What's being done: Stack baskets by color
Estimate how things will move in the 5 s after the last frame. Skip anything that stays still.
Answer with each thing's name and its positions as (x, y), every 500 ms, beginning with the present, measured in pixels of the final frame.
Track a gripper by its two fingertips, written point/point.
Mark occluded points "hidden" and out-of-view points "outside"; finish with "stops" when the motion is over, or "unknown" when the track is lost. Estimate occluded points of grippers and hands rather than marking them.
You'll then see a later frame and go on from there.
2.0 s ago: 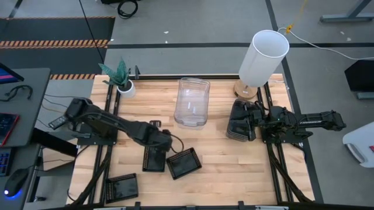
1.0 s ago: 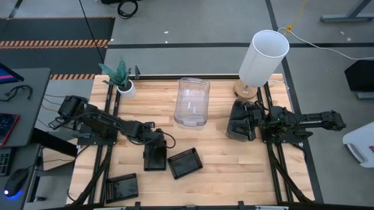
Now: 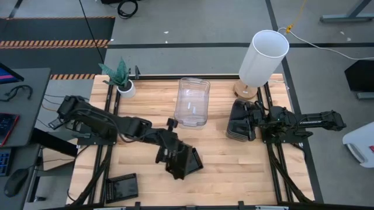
black perforated basket: (186, 163) (183, 161) (181, 160) stops
robot's left gripper: (182, 142)/(182, 142) (187, 147)/(186, 147) (187, 147)/(187, 147) (188, 147)/(188, 147) (189, 146)/(187, 148) (187, 146)/(184, 152) (156, 158)/(156, 162) (130, 159)/(130, 163) (123, 169)/(123, 172) (123, 172)/(125, 180) (125, 176)/(126, 182)

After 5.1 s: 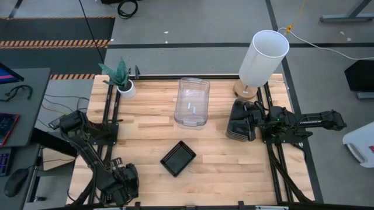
black perforated basket: (123, 188) (127, 183) (151, 168) (175, 153) (175, 159) (175, 163) stops
robot's left gripper: (125, 176)/(126, 181) (130, 170)/(130, 170) (145, 154)/(145, 154) (171, 142)/(171, 142) (174, 148)/(174, 148) (174, 152)/(174, 152) (174, 149)/(176, 154) (175, 139)/(176, 144) (181, 137)/(181, 138) (159, 130)/(159, 130) (147, 124)/(147, 124)

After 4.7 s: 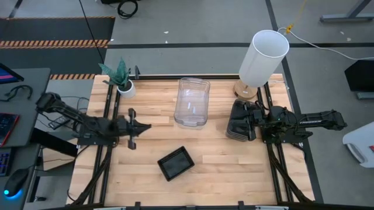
robot's left gripper: (151, 126)/(151, 126) (145, 126)/(145, 126) (142, 128)/(142, 128) (143, 134)/(143, 134) stops

